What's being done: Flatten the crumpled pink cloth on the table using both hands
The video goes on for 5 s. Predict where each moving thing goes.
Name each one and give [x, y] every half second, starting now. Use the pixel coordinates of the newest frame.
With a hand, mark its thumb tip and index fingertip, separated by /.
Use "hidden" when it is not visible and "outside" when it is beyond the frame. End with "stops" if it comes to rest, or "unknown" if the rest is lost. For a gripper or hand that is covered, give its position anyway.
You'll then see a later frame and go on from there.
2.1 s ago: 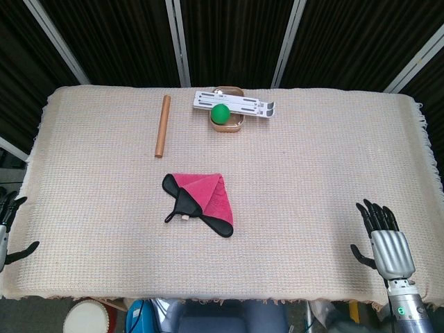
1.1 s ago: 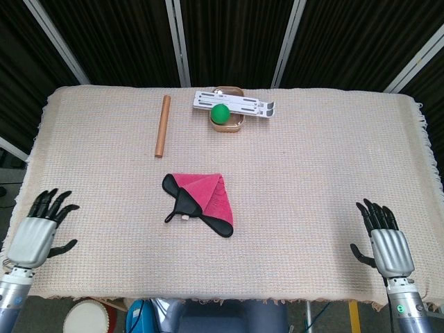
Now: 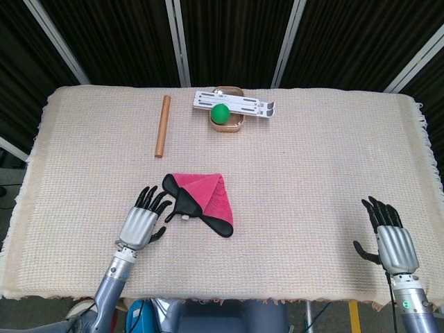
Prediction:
pink cloth with black backing: [202, 201] [202, 201] [202, 201] [202, 201] [202, 201] [202, 201] [202, 201] [203, 200] [213, 191] [238, 175] [256, 152]
left robot hand: [165, 228]/[171, 203] [171, 226]/[176, 202] [170, 221]/[174, 200] [169, 220]/[173, 206] [168, 220]/[170, 210] [166, 218]/[169, 209] [164, 216]/[166, 212] [169, 205]/[169, 201] [210, 154]/[211, 151] [259, 118]/[261, 113] [269, 94]/[272, 89]
right robot hand: [354, 241]/[362, 200] [354, 242]/[361, 200] [355, 242]/[362, 201] [355, 243]/[362, 201] [355, 243]/[363, 201] [355, 243]/[363, 201] [355, 243]/[363, 201] [352, 243]/[359, 201] [337, 231]/[344, 190] [320, 215]/[327, 173] [311, 210]/[318, 168]

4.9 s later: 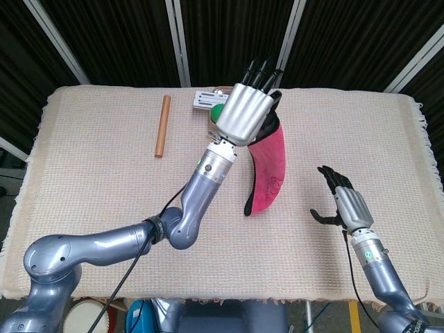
pink cloth with black backing: [266, 158] [219, 126] [249, 152] [266, 168] [262, 168] [260, 168] [255, 167] [254, 167] [261, 166] [262, 164] [234, 162]
left robot hand: [277, 101]/[280, 96] [236, 69]/[238, 65] [277, 103]/[279, 98] [305, 123]/[307, 119] [294, 123]/[296, 119] [285, 123]/[287, 118] [277, 123]/[279, 119] [265, 123]/[266, 118] [241, 118]/[243, 113] [230, 117]/[231, 112] [211, 117]/[212, 112]
right robot hand: [311, 210]/[318, 168] [313, 212]/[320, 170] [315, 209]/[323, 168] [321, 205]/[330, 165] [298, 207]/[305, 168] [274, 208]/[280, 170] [262, 200]/[269, 169] [261, 191]/[268, 168] [275, 187]/[280, 164] [283, 182]/[280, 160] [277, 194]/[283, 155]

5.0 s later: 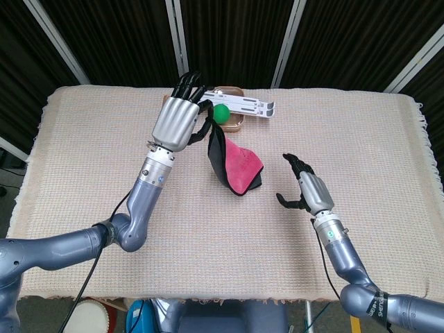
pink cloth with black backing: [234, 162] [240, 162] [250, 163] [250, 164] [250, 164] [254, 164] [260, 165] [263, 165] [259, 167] [256, 168] [256, 159]
left robot hand: [211, 117]/[212, 112] [240, 117]/[241, 112] [259, 116]/[261, 111] [264, 116]/[266, 111] [266, 119]/[267, 114] [275, 119]/[277, 114] [284, 121]/[286, 116] [288, 119]/[289, 114] [279, 118]/[280, 114] [263, 117]/[263, 113] [229, 118]/[229, 113]
right robot hand: [277, 194]/[283, 155] [271, 201]/[274, 166] [269, 206]/[269, 189] [259, 205]/[260, 196] [256, 197]/[257, 184] [259, 194]/[261, 180] [258, 196]/[265, 177] [256, 200]/[268, 180] [263, 199]/[267, 183] [272, 196]/[274, 178] [291, 179]/[292, 162]

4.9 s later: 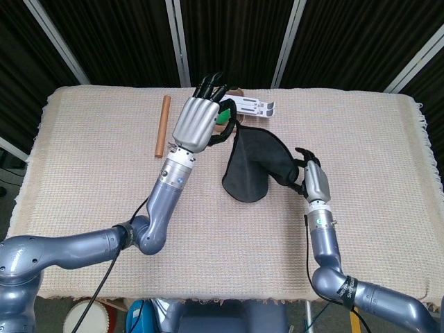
pink cloth with black backing: [255, 160] [259, 152] [257, 142] [259, 145] [257, 157] [250, 181] [246, 199] [246, 211] [248, 217] [248, 222] [248, 228]
left robot hand: [234, 118]/[234, 113] [210, 118]/[210, 114] [201, 114]/[201, 110] [199, 122]/[199, 118] [196, 146]/[196, 142] [188, 187]/[188, 182] [178, 213]/[178, 208] [177, 229]/[177, 225] [181, 241]/[181, 237] [181, 253]/[184, 239] [157, 253]/[160, 223]
right robot hand: [289, 183]/[290, 166] [301, 162]/[302, 146] [304, 141]/[303, 119] [305, 149]/[305, 129] [304, 169]/[304, 152] [301, 204]/[300, 190] [300, 226]/[298, 218] [299, 242]/[296, 234] [297, 252]/[293, 244] [297, 256]/[291, 235] [306, 259]/[307, 222]

